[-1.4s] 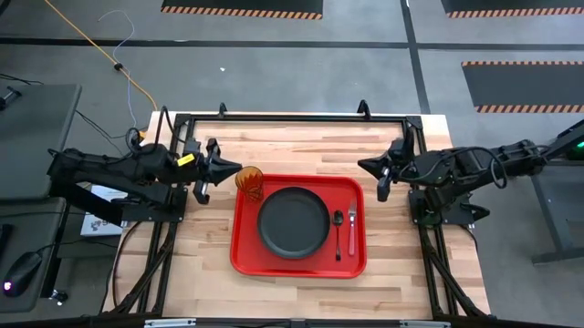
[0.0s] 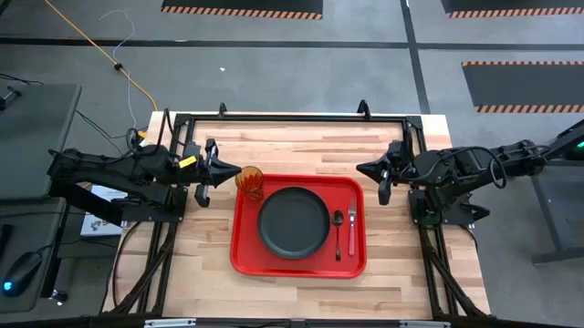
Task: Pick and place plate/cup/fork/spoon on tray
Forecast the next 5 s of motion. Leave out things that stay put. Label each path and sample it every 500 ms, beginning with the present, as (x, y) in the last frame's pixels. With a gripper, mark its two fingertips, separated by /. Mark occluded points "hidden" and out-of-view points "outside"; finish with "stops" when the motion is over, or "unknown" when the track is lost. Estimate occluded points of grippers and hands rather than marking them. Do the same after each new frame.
robot's left gripper: (241, 170)/(241, 170) (241, 170)/(241, 170) (236, 162)/(236, 162) (223, 157)/(222, 157) (215, 162)/(215, 162) (210, 164)/(210, 164) (211, 175)/(211, 175) (216, 180)/(216, 180) (228, 186)/(228, 186) stops
robot's right gripper: (357, 168)/(357, 168) (357, 170)/(357, 170) (361, 167)/(361, 167) (363, 167)/(363, 167) (363, 167)/(363, 167) (363, 167)/(363, 167) (363, 167)/(363, 167) (363, 167)/(363, 167) (367, 165)/(367, 165) stops

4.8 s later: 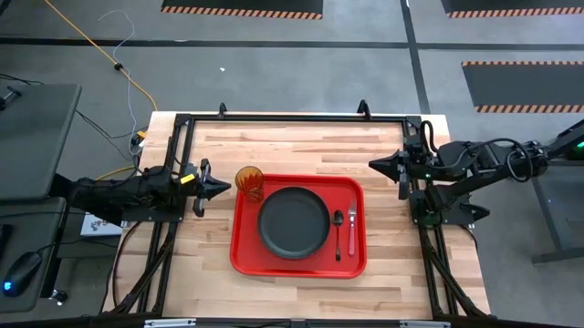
robot's right gripper: (370, 164)/(370, 164) (370, 165)/(370, 165) (373, 171)/(373, 171) (376, 180)/(376, 180) (379, 172)/(379, 172) (373, 177)/(373, 177) (368, 186)/(368, 186) stops

